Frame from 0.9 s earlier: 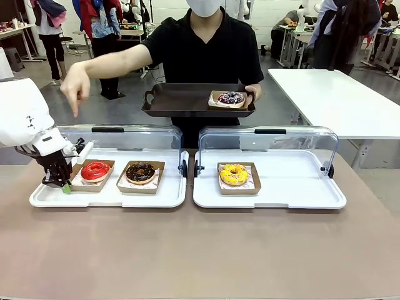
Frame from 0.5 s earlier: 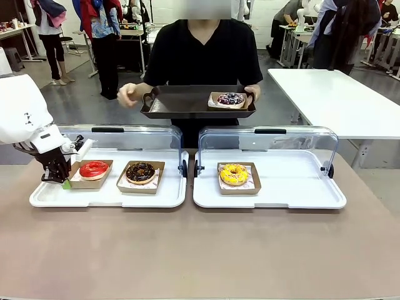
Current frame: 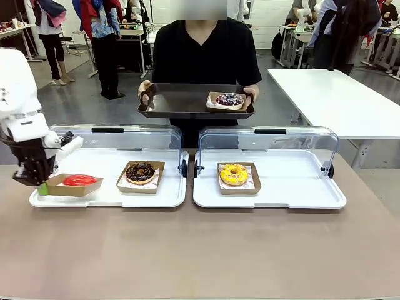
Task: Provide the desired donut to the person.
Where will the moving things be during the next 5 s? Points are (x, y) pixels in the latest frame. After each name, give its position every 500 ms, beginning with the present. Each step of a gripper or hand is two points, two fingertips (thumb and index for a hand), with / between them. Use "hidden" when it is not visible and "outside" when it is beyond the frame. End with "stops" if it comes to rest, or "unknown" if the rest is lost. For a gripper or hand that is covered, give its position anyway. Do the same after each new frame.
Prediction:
red glazed donut in paper box: (74, 184) (62, 154) (62, 136) (63, 123) (67, 113) (70, 104) (110, 73) (148, 82) (157, 101) (157, 107) (155, 107)
dark serving tray with handles: (196, 101) (196, 103) (192, 110) (190, 112) stops
purple and white donut in paper box: (227, 102) (228, 102) (227, 109) (226, 112) stops
human hand on the left: (149, 83)/(146, 102) (150, 89)/(144, 104) (144, 97)/(136, 112) (141, 99)/(132, 114) stops
human hand on the right: (244, 89)/(248, 103) (246, 88)/(249, 103) (246, 94)/(251, 110) (246, 96)/(251, 113) stops
robot's left gripper: (43, 194)/(43, 194) (25, 164)/(26, 164) (27, 139)/(27, 139) (26, 141)/(26, 141) (26, 141)/(27, 141) (27, 120)/(27, 119) (76, 75)/(76, 75) (125, 86)/(125, 85) (136, 112)/(136, 112) (135, 115)/(141, 105) (134, 116)/(140, 106)

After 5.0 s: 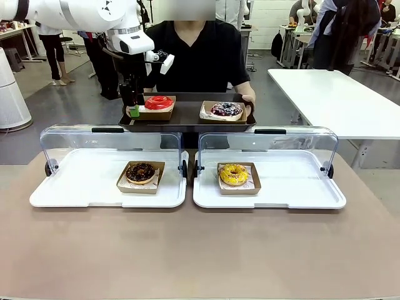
red glazed donut in paper box: (155, 107) (154, 107) (156, 106) (181, 101) (221, 94) (269, 86) (296, 84) (316, 92) (336, 100) (349, 107) (352, 112)
dark serving tray with handles: (188, 112) (187, 113) (191, 111) (214, 104) (249, 94) (279, 84) (297, 82) (314, 89) (332, 96) (344, 103) (347, 108)
purple and white donut in paper box: (223, 112) (222, 112) (226, 110) (248, 100) (277, 88) (298, 76) (300, 71) (315, 78) (330, 85) (341, 92) (344, 98)
human hand on the left: (139, 99)/(130, 114) (138, 100)/(129, 115) (139, 98)/(132, 113) (160, 96)/(158, 107) (197, 92)/(202, 101) (249, 88)/(256, 94) (288, 86)/(291, 92) (310, 96)/(313, 101) (332, 105)/(335, 110) (347, 113)/(350, 118) (350, 116)/(353, 122)
human hand on the right: (242, 97)/(248, 112) (242, 97)/(247, 112) (243, 96)/(249, 109) (255, 88)/(261, 96) (274, 76)/(277, 81) (284, 66)/(279, 70) (281, 63)/(275, 68) (295, 71)/(289, 75) (310, 78)/(303, 82) (321, 85)/(314, 89) (325, 91)/(317, 94)
robot's left gripper: (134, 116)/(140, 106) (132, 116)/(140, 103) (99, 118)/(112, 104) (3, 148)/(30, 128) outside/(22, 130) outside/(22, 130) (2, 132)/(22, 116) outside outside outside outside

